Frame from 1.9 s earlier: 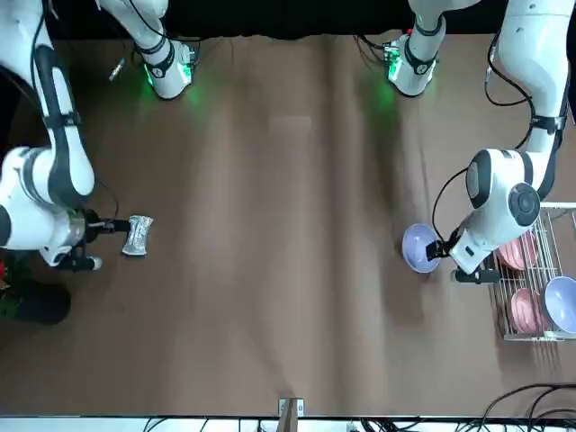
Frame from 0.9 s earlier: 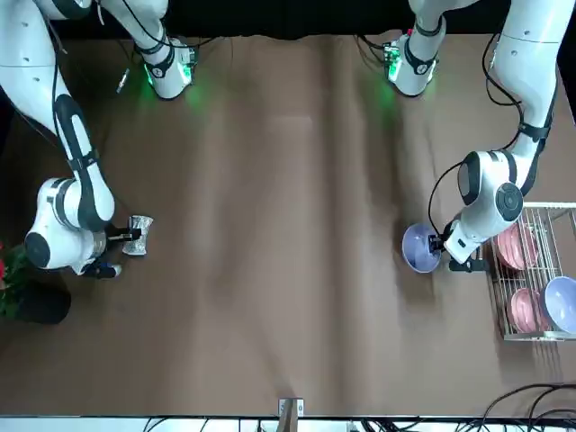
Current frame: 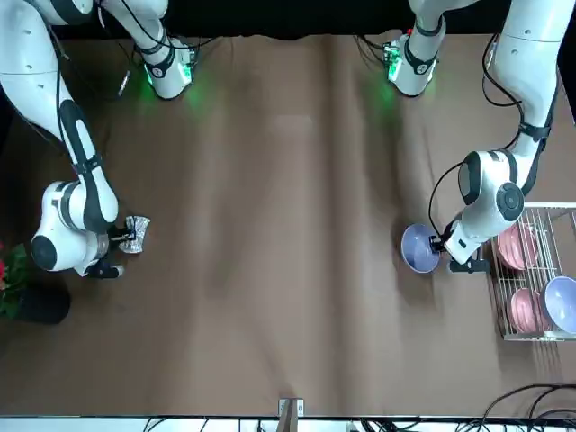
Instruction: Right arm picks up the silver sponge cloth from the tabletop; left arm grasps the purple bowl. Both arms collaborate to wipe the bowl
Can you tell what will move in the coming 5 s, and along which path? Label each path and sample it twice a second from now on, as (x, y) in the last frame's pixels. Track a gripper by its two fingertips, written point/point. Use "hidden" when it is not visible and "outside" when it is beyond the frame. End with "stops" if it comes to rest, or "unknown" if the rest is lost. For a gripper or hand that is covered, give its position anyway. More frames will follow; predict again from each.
silver sponge cloth: (135, 235) (129, 239) (115, 247) (139, 241) (177, 232) (221, 221) (252, 220) (260, 225) (265, 229) stops
purple bowl: (420, 248) (417, 253) (384, 255) (323, 232) (292, 226) (277, 228) (271, 229) stops
left gripper: (136, 238)/(135, 234) (130, 240)/(128, 236) (115, 244)/(113, 239) (140, 238)/(138, 233) (178, 232)/(176, 226) (222, 224)/(220, 219) (251, 223)/(250, 219) (259, 228)/(258, 223) (265, 231)/(264, 227) (269, 232)/(268, 227) (270, 231)/(269, 226)
right gripper: (430, 242)/(433, 248) (429, 244)/(432, 250) (397, 243)/(400, 249) (333, 221)/(335, 228) (302, 217)/(304, 223) (287, 222)/(289, 228) (281, 224)/(283, 229) stops

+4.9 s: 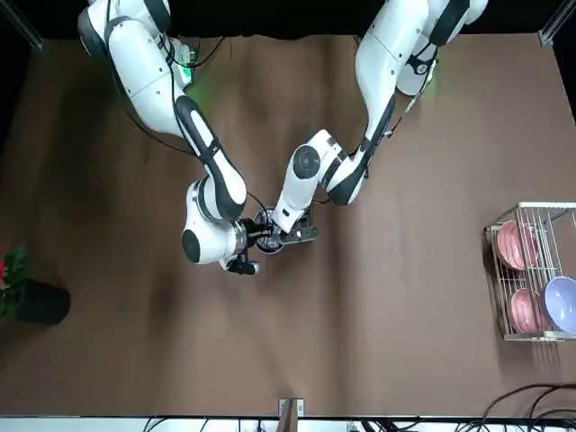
silver sponge cloth: (268, 230) (264, 225) (263, 230) (262, 235) (259, 236) (246, 238) (191, 240) (137, 238) (143, 231) stops
purple bowl: (271, 229) (269, 229) (270, 231) (271, 233) (272, 234) (275, 237) (302, 246) (365, 254) (420, 254) (429, 252) (429, 252)
left gripper: (272, 232)/(271, 228) (264, 226)/(262, 222) (264, 233)/(262, 228) (264, 240)/(263, 235) (260, 241)/(260, 236) (246, 242)/(246, 237) (191, 243)/(190, 237) (136, 241)/(135, 235) (138, 238)/(138, 232) (120, 250)/(119, 243) (43, 214)/(44, 206)
right gripper: (281, 224)/(284, 229) (279, 223)/(282, 229) (280, 225)/(283, 230) (281, 227)/(283, 232) (282, 228)/(284, 233) (285, 230)/(288, 236) (312, 238)/(315, 244) (373, 243)/(376, 249) (428, 245)/(431, 251) (434, 243)/(436, 254) (449, 238)/(453, 252)

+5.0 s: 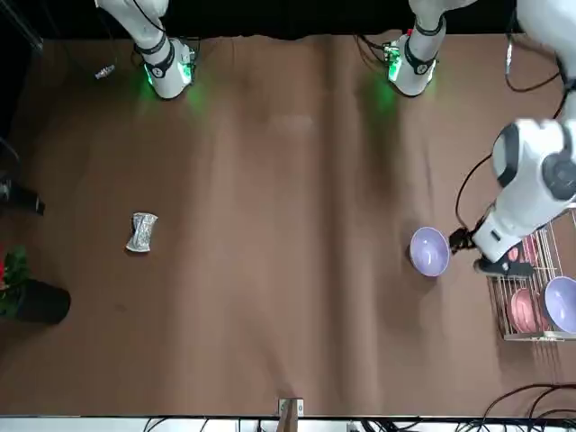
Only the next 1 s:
left gripper: (43, 214)/(44, 206) (43, 182)/(44, 174) (46, 173)/(48, 165)
right gripper: (449, 238)/(453, 252) (464, 195)/(466, 214) (473, 189)/(475, 208)

